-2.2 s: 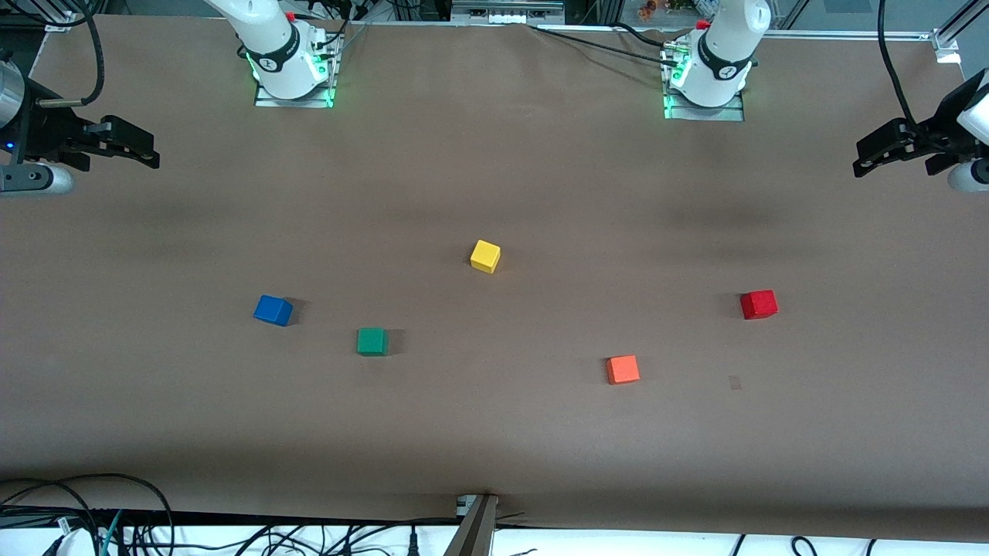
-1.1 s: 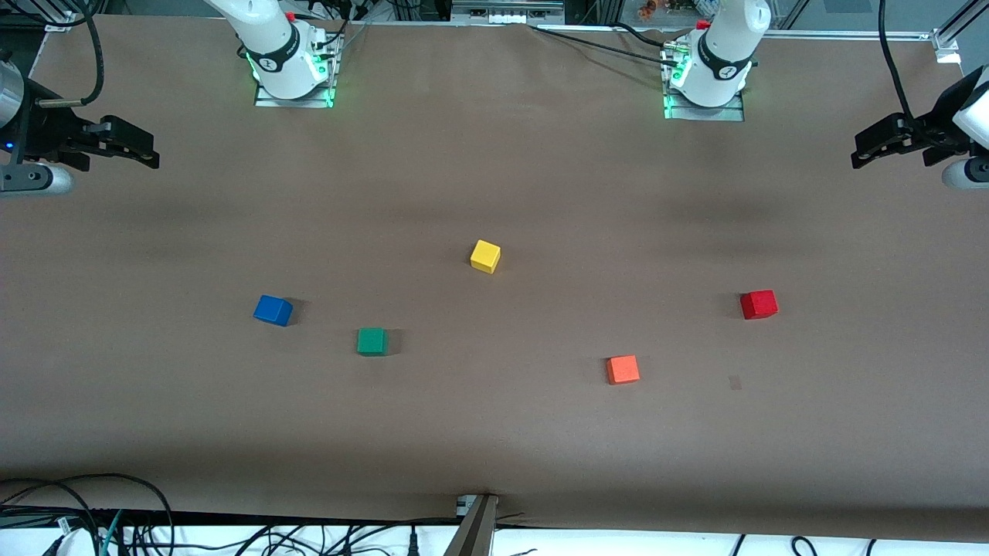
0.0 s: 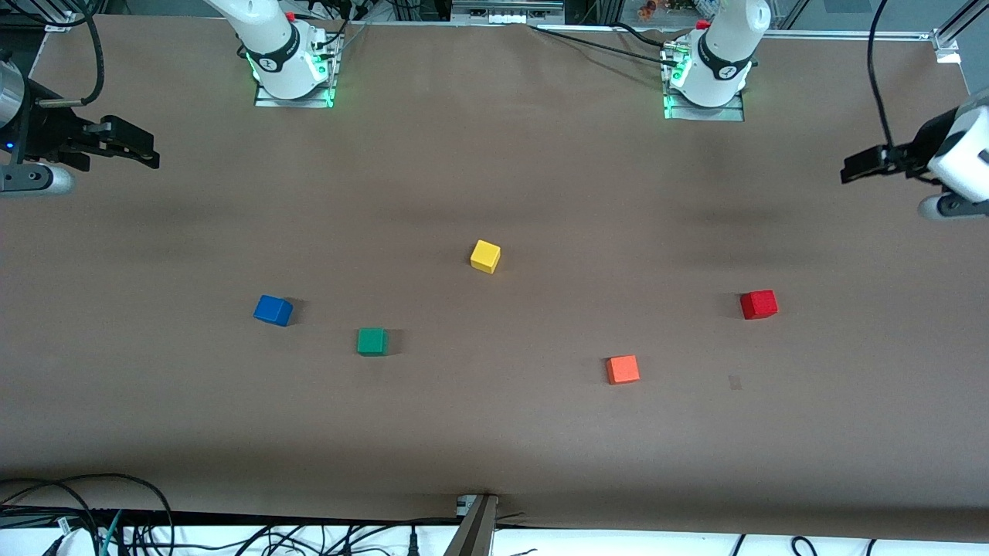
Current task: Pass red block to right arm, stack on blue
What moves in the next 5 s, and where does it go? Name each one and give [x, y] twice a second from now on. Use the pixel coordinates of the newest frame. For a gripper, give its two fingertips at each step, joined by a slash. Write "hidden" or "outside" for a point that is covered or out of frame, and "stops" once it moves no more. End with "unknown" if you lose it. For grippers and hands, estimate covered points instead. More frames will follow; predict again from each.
red block: [759, 304] [759, 304] [759, 304] [759, 304] [759, 304] [763, 309] [729, 318] [669, 313] [611, 299] [559, 282] [514, 270]
robot's left gripper: [845, 174]/[905, 170] [809, 226]/[859, 222] [782, 260]/[826, 254] [757, 291]/[797, 283] [744, 307]/[783, 300] [751, 314]/[774, 312] [723, 321]/[748, 327] [643, 306]/[667, 319] [603, 292]/[621, 311] [557, 271]/[566, 299] [517, 254]/[517, 286]
robot's right gripper: [91, 165]/[155, 162] [91, 165]/[155, 162] [91, 165]/[155, 163] [92, 165]/[155, 163] [92, 165]/[155, 163] [92, 166]/[155, 163] [103, 178]/[165, 175] [176, 209]/[226, 201] [281, 233]/[309, 225] [367, 260]/[379, 261] [433, 263]/[441, 271]

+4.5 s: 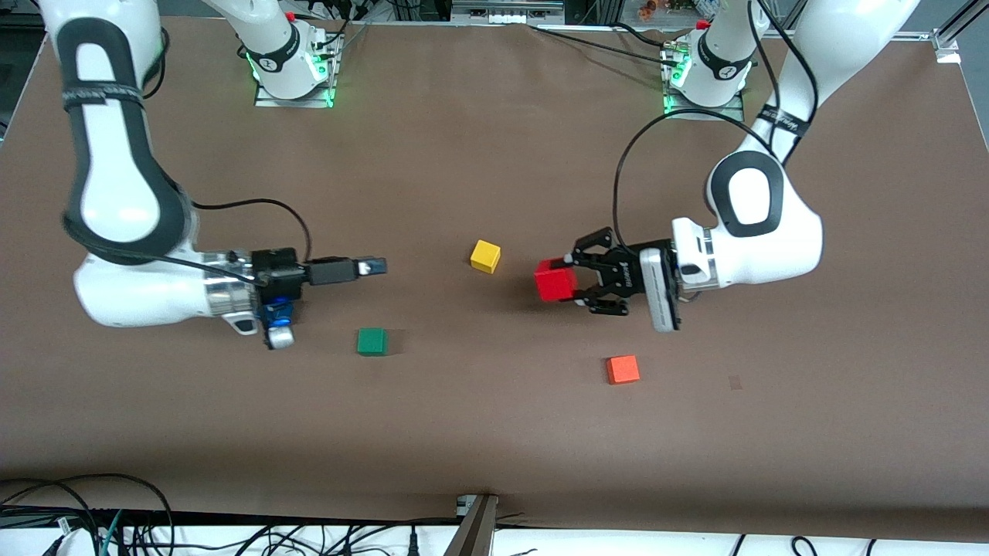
red block: [553, 280] [510, 268] [480, 256] [477, 256] [477, 256] [477, 256] [477, 256] [436, 273] [342, 295] [256, 300] [254, 303]
robot's left gripper: [551, 268]/[559, 296] [513, 253]/[512, 285] [479, 236]/[477, 270] [480, 238]/[477, 272] [480, 238]/[477, 272] [480, 239]/[477, 273] [483, 235]/[479, 274] [537, 259]/[535, 318] [632, 306]/[638, 362] [750, 319]/[769, 367] [838, 284]/[878, 327]
robot's right gripper: [376, 262]/[387, 264] [437, 262]/[445, 269] [448, 259]/[451, 262] [451, 256]/[450, 258] [471, 255]/[473, 258] [487, 254]/[489, 256] [488, 254]/[490, 256] [462, 269]/[467, 270] [331, 302]/[351, 297] [243, 305]/[270, 299] [238, 305]/[265, 303]

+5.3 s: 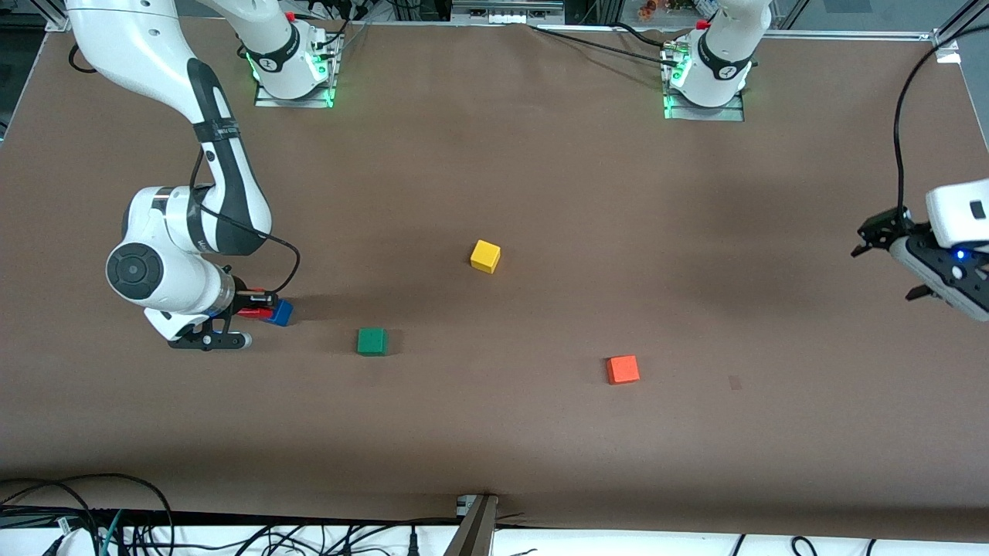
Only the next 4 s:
robot's left gripper: [856, 252]/[907, 292] [819, 197]/[879, 226] [862, 190]/[931, 212] [858, 188]/[925, 197] [845, 195]/[907, 201] [842, 197]/[904, 201] [840, 199]/[901, 202] [842, 196]/[904, 198] [844, 193]/[906, 195]
robot's right gripper: [242, 305]/[269, 306] [249, 306]/[275, 309] [250, 307]/[276, 310] [245, 307]/[275, 311] [210, 320]/[256, 326] [148, 302]/[203, 300] [115, 247]/[173, 242] [68, 188]/[135, 179] [79, 174]/[145, 165]

